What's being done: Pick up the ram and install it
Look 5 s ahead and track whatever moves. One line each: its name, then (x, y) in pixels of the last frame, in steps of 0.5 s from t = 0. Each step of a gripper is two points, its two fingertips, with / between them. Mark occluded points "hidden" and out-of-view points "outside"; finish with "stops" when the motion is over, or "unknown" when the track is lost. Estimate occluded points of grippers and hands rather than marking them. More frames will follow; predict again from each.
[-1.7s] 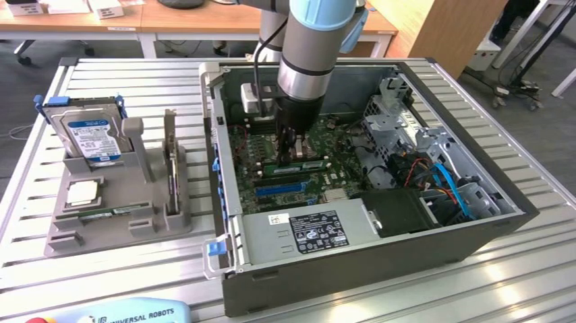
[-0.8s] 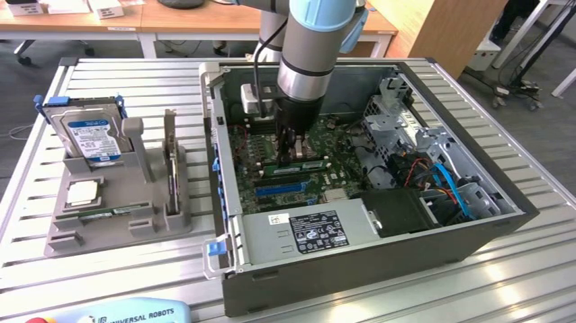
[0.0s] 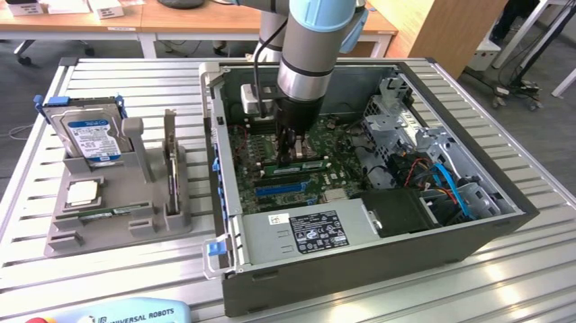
gripper: (282, 165)/(282, 165) (282, 165)/(282, 165) (283, 163)/(283, 163) (283, 160)/(283, 160) (284, 156)/(284, 156) (285, 152)/(285, 152) (285, 149)/(285, 149) (286, 148)/(286, 148) (286, 148)/(286, 148) (290, 148)/(290, 148) (295, 147)/(295, 148)

